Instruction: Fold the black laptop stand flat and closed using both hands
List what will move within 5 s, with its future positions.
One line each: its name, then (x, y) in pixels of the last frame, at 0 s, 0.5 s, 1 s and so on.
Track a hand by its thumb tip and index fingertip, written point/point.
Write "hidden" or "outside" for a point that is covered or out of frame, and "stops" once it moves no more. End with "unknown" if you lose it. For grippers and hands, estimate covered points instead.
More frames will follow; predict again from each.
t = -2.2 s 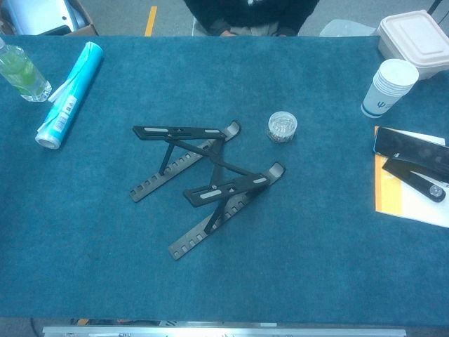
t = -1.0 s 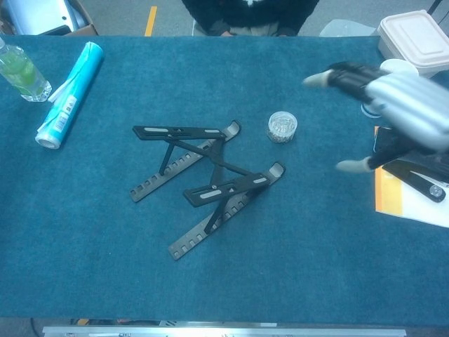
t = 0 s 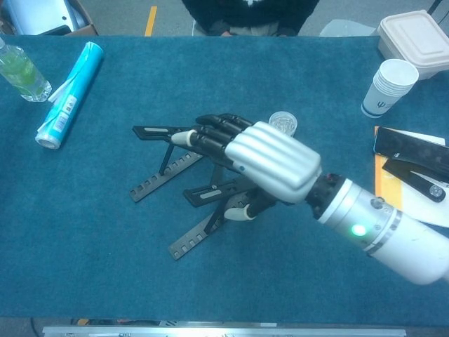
black folding laptop stand: (208, 180) (208, 180) (208, 175) (213, 164) (228, 152) (234, 151) stops
right robot hand: (225, 214)/(172, 139) (201, 210)/(149, 152) (201, 182)/(156, 129) (232, 149)/(194, 92) (276, 126)/(248, 63) (289, 123)/(264, 59) (286, 124)/(261, 61) (281, 121)/(256, 50) (250, 141)/(218, 65) (214, 157)/(179, 84) (187, 155)/(158, 90)

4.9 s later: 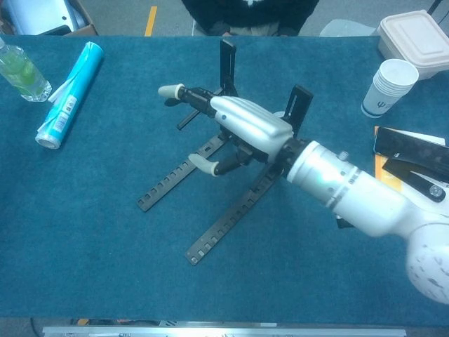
right robot hand: (190, 157)/(159, 91) (178, 149)/(155, 89) (178, 149)/(159, 95) (192, 153)/(173, 101) (195, 155)/(175, 104) (202, 172)/(174, 119) (229, 190)/(197, 136) (252, 201)/(219, 146) (256, 201)/(222, 148) (242, 187)/(201, 118) (261, 152)/(228, 56)

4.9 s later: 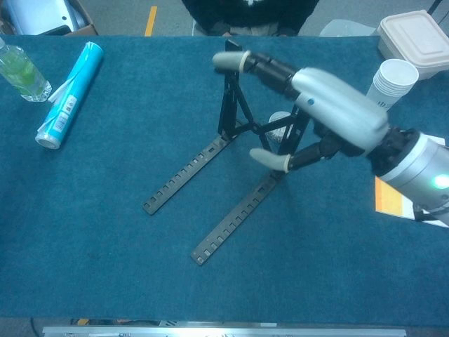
black folding laptop stand: (241, 152) (241, 152) (239, 154) (232, 160) (225, 174) (218, 189) (218, 189) (218, 189) (218, 189) (217, 188) (209, 186)
left robot hand: outside outside outside outside outside outside (24, 129)/(39, 55) (53, 130)/(81, 63) (44, 128)/(71, 60) (34, 127)/(58, 58) (33, 127)/(58, 59)
right robot hand: (250, 152)/(214, 60) (290, 152)/(266, 44) (296, 185)/(265, 78) (287, 205)/(248, 96) (278, 216)/(236, 108) (279, 216)/(236, 112) (297, 198)/(251, 108) (314, 190)/(261, 121) (312, 194)/(258, 142) (284, 191)/(231, 146) (265, 182)/(211, 137)

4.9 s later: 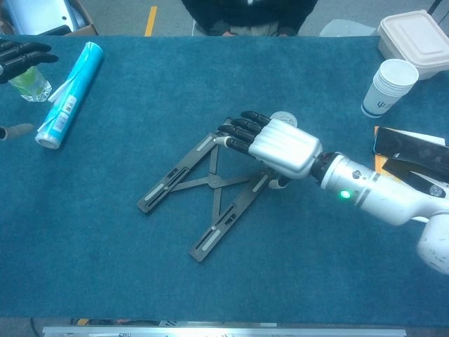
black folding laptop stand: (213, 187) (192, 181) (180, 179) (175, 178) (175, 178) (175, 178) (174, 177) (172, 177) (169, 175) stops
left robot hand: (32, 127)/(57, 58) (37, 128)/(63, 62) (43, 130)/(76, 68) (73, 150)/(111, 96) (104, 167)/(139, 117) (118, 174)/(148, 124) (124, 178)/(152, 128) (131, 180)/(157, 131) (120, 176)/(155, 130) (115, 176)/(154, 130) (124, 183)/(158, 134)
right robot hand: (269, 185)/(215, 140) (246, 171)/(193, 126) (234, 161)/(182, 111) (238, 162)/(182, 113) (235, 175)/(175, 132) (223, 184)/(162, 146) (218, 182)/(157, 146) (214, 182)/(153, 146) (211, 179)/(150, 141) (210, 177)/(150, 138) (209, 176)/(149, 138)

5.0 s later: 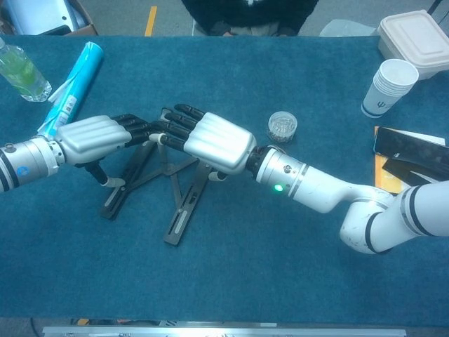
black folding laptop stand: (168, 175) (166, 175) (165, 175) (165, 177) (165, 178) (164, 179) (162, 180) stops
left robot hand: (124, 183)/(158, 134) (121, 181)/(159, 133) (112, 179)/(152, 134) (117, 184)/(154, 136) (122, 188)/(155, 139) (123, 192)/(155, 142) (124, 195)/(157, 144) (123, 193)/(154, 142) (103, 167)/(136, 112) (77, 131)/(99, 66) (61, 113)/(74, 41)
right robot hand: (209, 176)/(149, 138) (208, 178)/(149, 139) (206, 180)/(145, 141) (203, 179)/(143, 140) (201, 178)/(141, 140) (197, 178)/(138, 139) (193, 177)/(133, 135) (190, 178)/(133, 135) (189, 180)/(128, 133) (188, 187)/(122, 147) (187, 199)/(119, 171)

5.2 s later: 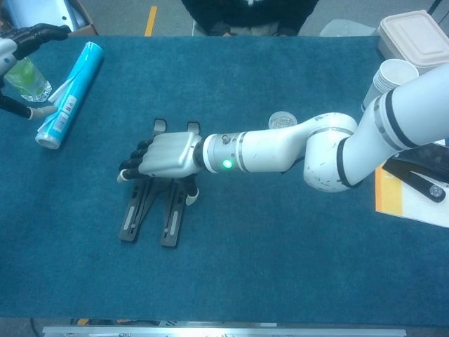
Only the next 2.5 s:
black folding laptop stand: (163, 183) (163, 183) (173, 182) (180, 181) stops
left robot hand: (57, 109)/(68, 36) (56, 109)/(66, 36) (62, 113)/(73, 41) (66, 115)/(78, 44) (53, 109)/(64, 37) (17, 93)/(15, 14)
right robot hand: (187, 204)/(119, 180) (185, 206)/(118, 182) (186, 204)/(119, 177) (192, 196)/(128, 167) (216, 149)/(160, 101) (307, 88)/(282, 21)

